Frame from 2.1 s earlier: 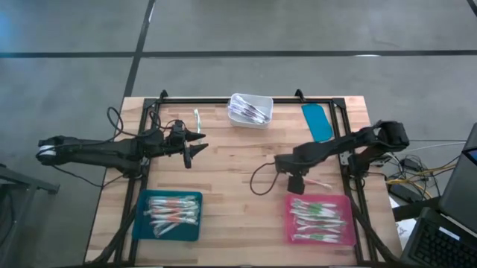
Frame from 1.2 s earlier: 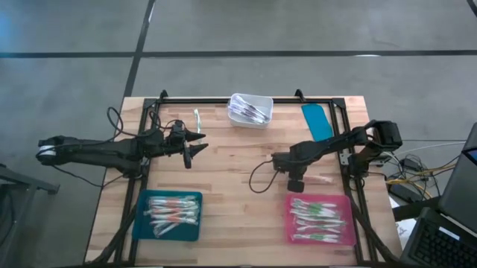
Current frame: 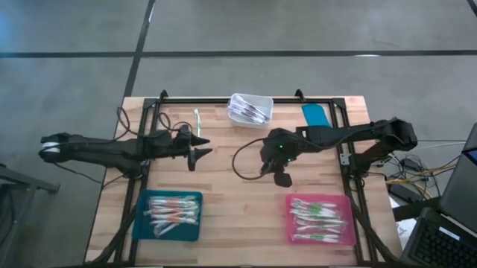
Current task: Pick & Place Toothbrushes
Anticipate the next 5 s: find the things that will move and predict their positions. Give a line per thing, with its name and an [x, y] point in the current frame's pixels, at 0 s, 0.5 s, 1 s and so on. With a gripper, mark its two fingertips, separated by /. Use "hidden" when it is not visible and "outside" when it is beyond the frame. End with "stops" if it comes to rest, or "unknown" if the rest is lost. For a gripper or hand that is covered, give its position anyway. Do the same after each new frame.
orange wrapped toothbrush: [280, 163] [269, 161] [264, 157] [260, 153] [257, 151] [256, 150] [253, 149] [247, 146] [247, 146] [247, 146] [255, 150]
robot's left gripper: [209, 140]/[212, 148] [228, 151]/[229, 160] [249, 151]/[250, 161] [256, 149]/[256, 160] [256, 149]/[257, 159] [256, 153]/[256, 154] [256, 153]/[256, 154] [256, 148]/[257, 150] stops
robot's right gripper: [261, 174]/[261, 173] [254, 165]/[254, 165] [249, 160]/[249, 159] [244, 155]/[244, 154] [243, 153]/[243, 152] [243, 153]/[243, 152] [251, 150]/[250, 143] [277, 155]/[277, 144] [262, 155]/[262, 146] [257, 152]/[257, 148] [257, 150]/[257, 150]

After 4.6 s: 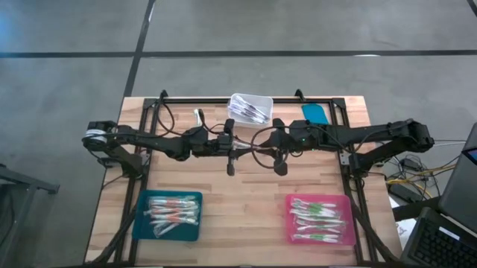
orange wrapped toothbrush: [247, 146] [257, 151] [266, 157] [274, 162] [273, 164] [266, 159] [263, 157] [263, 157] [260, 158] [237, 153] [202, 190]
robot's left gripper: [257, 146]/[257, 148] [257, 146]/[257, 148] [246, 140]/[246, 155] [225, 136]/[227, 150] [238, 147]/[239, 161] [247, 152]/[247, 165] [249, 154]/[249, 166] [252, 159]/[252, 160] [248, 158]/[248, 160] [220, 157]/[220, 159] [184, 186]/[184, 188]
robot's right gripper: [257, 151]/[257, 148] [257, 150]/[257, 150] [265, 154]/[265, 153] [289, 166]/[289, 165] [287, 170]/[287, 169] [278, 160]/[278, 160] [276, 158]/[276, 158] [276, 158]/[276, 158] [276, 164]/[277, 159] [290, 169]/[290, 159] [290, 169]/[290, 160]

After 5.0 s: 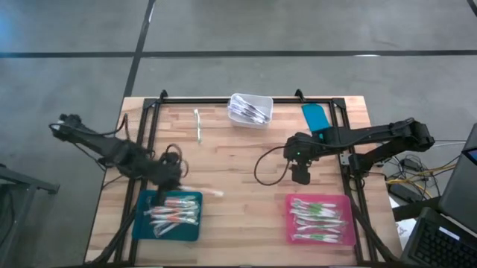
orange wrapped toothbrush: [202, 190] [188, 204] [180, 211] [176, 213] [172, 213] stops
robot's left gripper: [184, 186]/[184, 188] [167, 202]/[167, 204] [158, 211]/[158, 213] [157, 213]/[157, 215] [150, 217]/[150, 222] [157, 212]/[159, 218] [180, 154]/[184, 158] [195, 130]/[201, 132] [197, 129]/[203, 130] [197, 123]/[203, 123] [196, 124]/[203, 125]
robot's right gripper: [290, 169]/[290, 160] [286, 169]/[286, 159] [283, 168]/[284, 159] [281, 168]/[282, 159] [280, 165]/[282, 156] [281, 164]/[281, 156] [280, 162]/[281, 153] [280, 162]/[282, 154] stops

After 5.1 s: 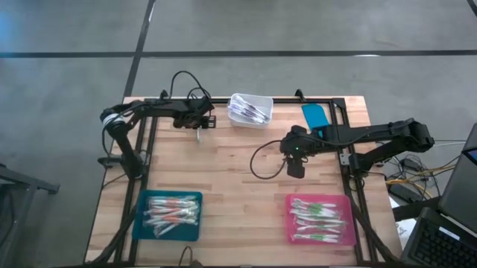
green wrapped toothbrush: [198, 127] [197, 126] [197, 119] [208, 119] [222, 122] [236, 124] [249, 126] [258, 127] [260, 127] [262, 128] [272, 138]
robot's left gripper: [196, 125]/[203, 125] [198, 124]/[199, 124] [196, 116]/[197, 116] [217, 108]/[218, 108] [234, 113]/[235, 114] [238, 124]/[238, 125] [249, 128]/[249, 129] [261, 132]/[261, 133] [260, 132]/[260, 133] [259, 123]/[258, 137] [250, 118]/[251, 132]
robot's right gripper: [283, 160]/[284, 151] [285, 160]/[286, 153] [285, 159]/[286, 154] [269, 155]/[270, 152] [261, 156]/[262, 152] [254, 149]/[255, 140] [252, 147]/[254, 136] [252, 142]/[254, 134] [253, 135]/[254, 135] [255, 135]/[255, 134] [271, 142]/[271, 142]

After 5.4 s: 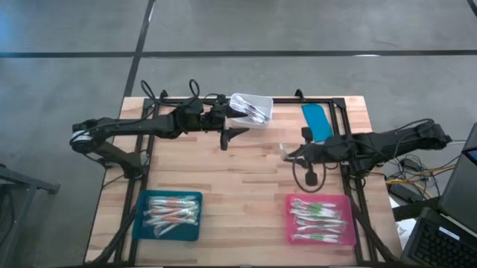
green wrapped toothbrush: [284, 153] [284, 162] [288, 176] [297, 190] [305, 203] [314, 217] [314, 221] [314, 225] stops
robot's left gripper: [247, 115]/[249, 128] [247, 115]/[249, 128] [247, 115]/[249, 129] [247, 115]/[249, 129] [247, 115]/[249, 129] [247, 116]/[249, 129] [247, 118]/[248, 130] [246, 118]/[248, 131] [247, 128]/[246, 141] [248, 139]/[248, 147] [233, 140]/[233, 141]
robot's right gripper: [283, 158]/[283, 158] [290, 169]/[290, 168] [302, 182]/[302, 181] [317, 201]/[317, 200] [332, 215]/[332, 214] [338, 228]/[338, 227] [335, 233]/[335, 232] [336, 235]/[335, 227] [311, 202]/[310, 195] [284, 165]/[284, 164] [273, 150]/[273, 149]

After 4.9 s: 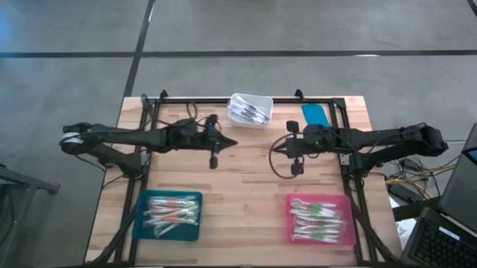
robot's left gripper: [239, 143]/[239, 143] [204, 139]/[204, 139] [196, 143]/[196, 143] [196, 145]/[196, 145] [195, 148]/[196, 148] [192, 149]/[192, 150] stops
robot's right gripper: [273, 151]/[273, 151] [282, 149]/[282, 149] [292, 150]/[292, 150] [292, 151]/[292, 151] [293, 153]/[293, 153] stops

